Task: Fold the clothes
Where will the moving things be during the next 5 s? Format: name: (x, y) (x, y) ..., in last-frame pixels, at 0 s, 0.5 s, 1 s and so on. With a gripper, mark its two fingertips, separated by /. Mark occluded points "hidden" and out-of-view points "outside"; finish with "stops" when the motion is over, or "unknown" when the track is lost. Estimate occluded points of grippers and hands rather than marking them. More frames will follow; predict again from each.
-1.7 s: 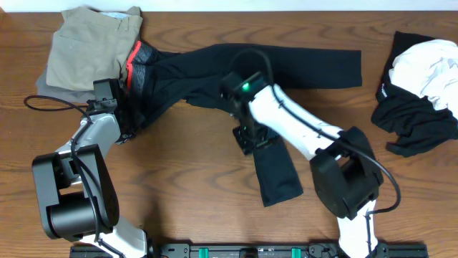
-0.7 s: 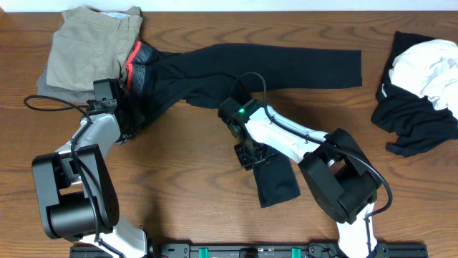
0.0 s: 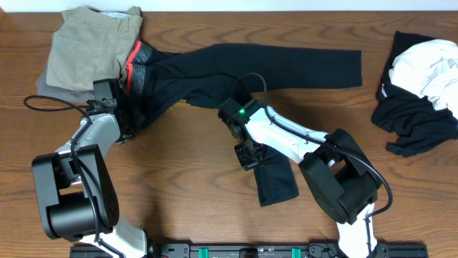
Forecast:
dark leggings with red waistband: (236, 92) (227, 92) (223, 99) (224, 104) stops
robot's left gripper: (131, 124)/(131, 123) (117, 130)/(118, 130) (113, 131)/(114, 130) (111, 133)/(111, 133) (108, 136)/(114, 130) (106, 147)/(117, 137) (100, 149)/(117, 137) (102, 140)/(123, 128) (106, 141)/(128, 133) (119, 134)/(120, 133) (120, 133)/(120, 133)
robot's right gripper: (259, 165)/(259, 165) (295, 133)/(295, 133) (363, 133)/(364, 133) (363, 142)/(374, 146) (347, 143)/(370, 153) (342, 147)/(365, 157) (338, 158)/(360, 168) (333, 153)/(356, 163) (333, 153)/(356, 163) (333, 154)/(356, 163) (326, 156)/(349, 165)

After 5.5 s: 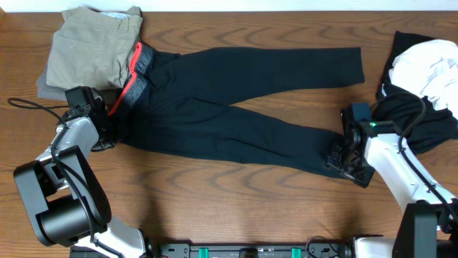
dark leggings with red waistband: (226, 106) (226, 106) (226, 106) (226, 106) (222, 112) (221, 118) (224, 117) (222, 104) (221, 102) stops
robot's left gripper: (120, 133)/(120, 133) (120, 133)/(120, 133) (120, 134)/(120, 133) (120, 134)/(120, 133) (111, 137)/(112, 137) (106, 156)/(107, 155) (98, 141)/(98, 141) (99, 123)/(100, 122) (109, 113)/(110, 112) (107, 109)/(108, 108) (99, 116)/(118, 96)
robot's right gripper: (332, 167)/(355, 180) (342, 167)/(364, 184) (346, 163)/(359, 177) (355, 162)/(355, 162) (367, 153)/(367, 153) (386, 177)/(386, 177) (393, 126)/(393, 126) (372, 85)/(372, 85) (355, 70)/(355, 70) (355, 53)/(355, 53) (339, 46)/(353, 59)

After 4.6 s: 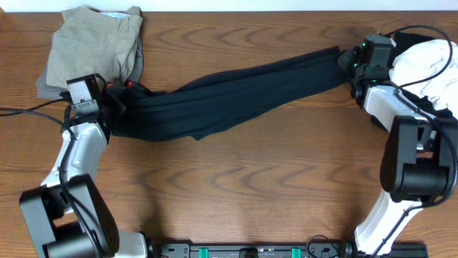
dark leggings with red waistband: (220, 99) (220, 99) (220, 99) (220, 99) (220, 99) (221, 99) (230, 100) (254, 99) (249, 101) (237, 104) (233, 106)
robot's left gripper: (108, 108)/(109, 107) (98, 118)/(119, 94) (90, 127)/(117, 104) (91, 137)/(119, 115) (92, 141)/(121, 119) (92, 141)/(121, 120) (92, 141)/(121, 120) (92, 141)/(121, 120) (93, 141)/(121, 120) (93, 142)/(122, 120) (98, 145)/(126, 125)
robot's right gripper: (353, 53)/(353, 53) (337, 44)/(354, 59) (324, 47)/(353, 54) (334, 51)/(357, 52) (326, 63)/(349, 65) (333, 68)/(339, 69) (350, 76)/(350, 76) (384, 61)/(384, 61) (334, 61)/(334, 61) (270, 76)/(270, 76) (243, 91)/(243, 91)

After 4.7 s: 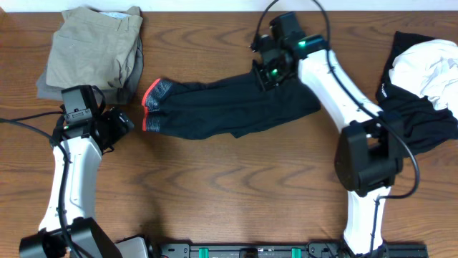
robot's left gripper: (95, 143)/(123, 122) (98, 144)/(126, 123) (108, 132)/(136, 114) (133, 133)/(158, 122) (135, 111)/(159, 102) (128, 98)/(158, 95) (134, 99)/(161, 100) (152, 100)/(162, 102) (152, 98)/(154, 98) (154, 120)/(154, 120) (148, 139)/(167, 137)
robot's right gripper: (256, 83)/(256, 83) (227, 98)/(244, 90) (227, 83)/(251, 71) (256, 72)/(284, 63) (257, 73)/(286, 63) (258, 72)/(287, 62) stops

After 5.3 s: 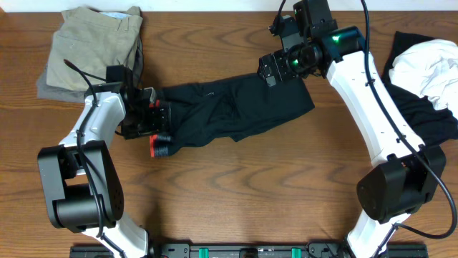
robot's left gripper: (147, 131)/(170, 128) (158, 126)/(160, 125) (150, 107)/(158, 106) (151, 109)/(162, 109) (158, 109)/(161, 109) (158, 99)/(158, 99) (148, 65)/(149, 65) (147, 118)/(155, 118) (146, 145)/(161, 142) (148, 147)/(164, 143) (161, 144)/(162, 144)

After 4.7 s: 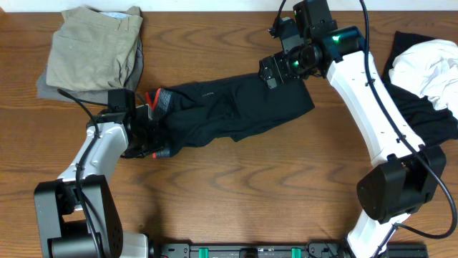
dark leggings with red waistband: (230, 113) (228, 110) (226, 108) (224, 107) (226, 108) (227, 108) (227, 108) (229, 108) (213, 109) (202, 109) (220, 105)
robot's left gripper: (155, 146)/(164, 143) (159, 136)/(160, 136) (141, 92)/(141, 92) (143, 104)/(144, 104) (138, 118)/(154, 114) (131, 113)/(156, 106) (142, 107)/(166, 103) (159, 109)/(161, 108) (134, 111)/(135, 111) (153, 95)/(153, 95) (204, 77)/(205, 77)
robot's right gripper: (260, 75)/(291, 63) (260, 75)/(291, 63) (260, 75)/(291, 63) (260, 75)/(292, 63) (261, 75)/(292, 63) (261, 76)/(292, 64) (261, 75)/(292, 64) (261, 75)/(292, 64) (261, 75)/(292, 64) (260, 74)/(290, 63) (278, 64)/(308, 58)

